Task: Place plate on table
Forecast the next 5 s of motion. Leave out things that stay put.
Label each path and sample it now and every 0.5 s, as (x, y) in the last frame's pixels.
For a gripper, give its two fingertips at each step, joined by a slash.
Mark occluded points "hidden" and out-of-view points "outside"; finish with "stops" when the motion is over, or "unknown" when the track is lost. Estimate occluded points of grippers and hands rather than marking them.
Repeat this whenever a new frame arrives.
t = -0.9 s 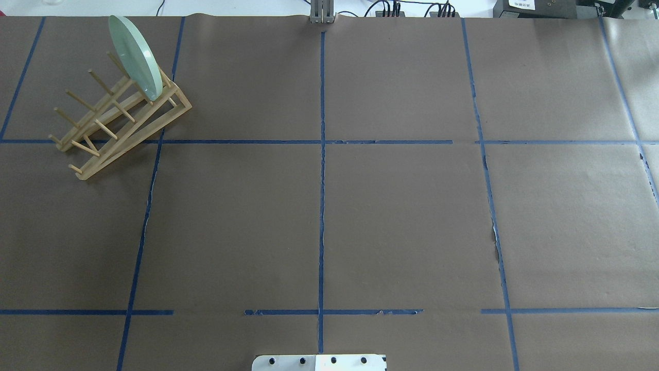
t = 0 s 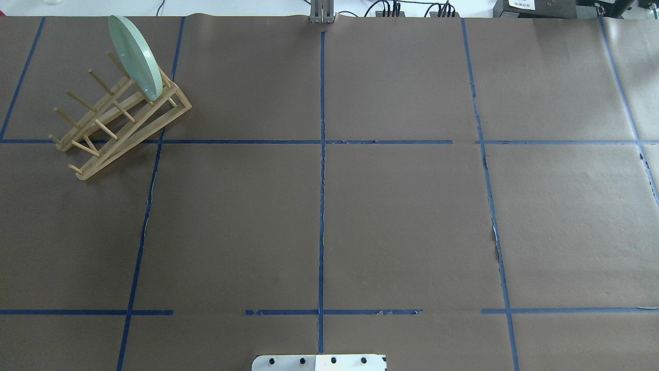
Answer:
pale green plate: (136, 58) (136, 58) (136, 58) (136, 58) (136, 58) (136, 57) (130, 49) (122, 32) (144, 44) (168, 88) (191, 169)
robot's left gripper: outside outside (40, 26)/(66, 6) (101, 39)/(116, 1) (116, 42)/(128, 5) (121, 33)/(129, 5) (127, 11)/(128, 8) outside outside (200, 47)/(201, 47) (233, 151)/(234, 151)

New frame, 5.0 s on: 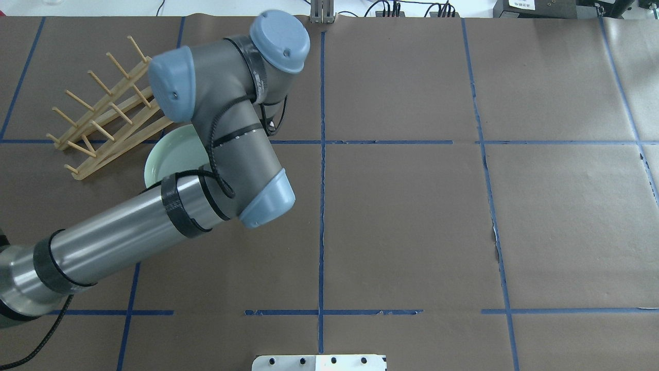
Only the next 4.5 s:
pale green plate: (191, 169) (211, 223) (221, 230) stops
robot's left gripper: (233, 151)/(234, 151) (251, 209)/(252, 209) (252, 212)/(259, 211) (211, 166)/(247, 165) (48, 30)/(101, 46) outside outside outside outside outside

